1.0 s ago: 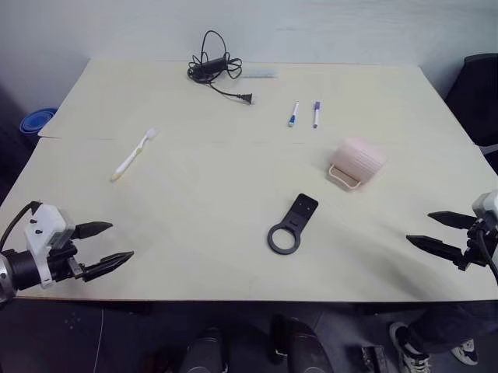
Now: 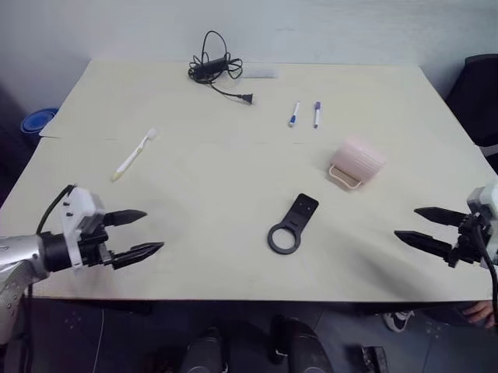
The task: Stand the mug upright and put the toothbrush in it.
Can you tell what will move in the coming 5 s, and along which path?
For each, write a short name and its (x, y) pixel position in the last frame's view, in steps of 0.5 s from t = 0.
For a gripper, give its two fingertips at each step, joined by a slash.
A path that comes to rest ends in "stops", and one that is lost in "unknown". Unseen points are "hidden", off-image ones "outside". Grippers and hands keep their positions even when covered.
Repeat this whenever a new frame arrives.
black ring-ended bracket: (293, 224) (290, 224) (289, 224) (283, 220) (403, 212) (428, 224) (419, 225) (421, 225) (422, 225) (415, 222) (422, 225)
pink mug: (356, 163) (353, 162) (351, 162) (356, 163) (360, 165) (351, 161) (345, 160) (347, 160) (346, 160) (302, 158) (242, 167)
white and yellow toothbrush: (134, 155) (130, 155) (128, 156) (133, 155) (138, 153) (128, 157) (122, 160) (123, 159) (121, 159) (114, 162) (121, 157)
left gripper: (147, 214)/(164, 243) (229, 190)/(236, 231) (230, 191)/(236, 232) (232, 188)/(236, 228) (251, 178)/(253, 219) (259, 178)/(259, 219) (258, 176)/(259, 218) (257, 174)/(259, 215) (254, 169)/(258, 211) (241, 160)/(248, 200) (164, 160)/(182, 192)
right gripper: (413, 211)/(394, 232) (322, 202)/(298, 209) (294, 195)/(286, 201) (296, 191)/(291, 197) (425, 189)/(419, 194) (432, 192)/(422, 201) (387, 164)/(369, 179) (360, 160)/(343, 175) (337, 155)/(321, 173) (303, 157)/(284, 173) (237, 168)/(218, 180)

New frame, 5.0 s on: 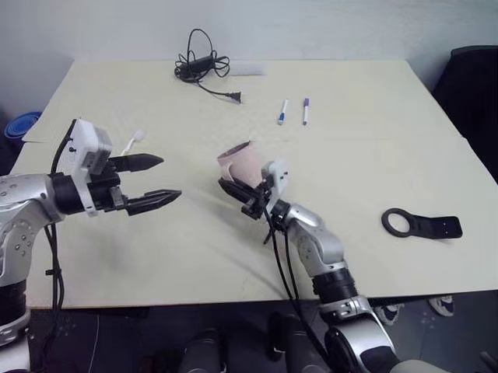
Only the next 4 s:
black ring-ended bracket: (422, 225) (418, 223) (420, 224) (425, 228) (426, 228) (426, 228) (430, 231) stops
pink mug: (242, 167) (257, 172) (264, 174) (272, 174) (273, 174) (273, 174) (277, 175) stops
white and yellow toothbrush: (121, 157) (117, 159) (119, 157) (125, 154) (127, 154) (129, 155) (214, 61) (296, 78) (296, 145)
left gripper: (164, 160)/(182, 192) (176, 162)/(193, 196) (129, 151)/(153, 175) (121, 155)/(146, 168) (123, 160)/(135, 166) (125, 162)/(132, 165) (217, 67)/(222, 68) (285, 108)/(290, 111) (275, 129)/(293, 140)
right gripper: (237, 168)/(218, 180) (248, 199)/(232, 219) (296, 183)/(282, 217) (319, 165)/(308, 206) (338, 152)/(322, 195) (340, 146)/(322, 189) (353, 162)/(335, 196) (365, 166)/(343, 197) (364, 166)/(342, 196)

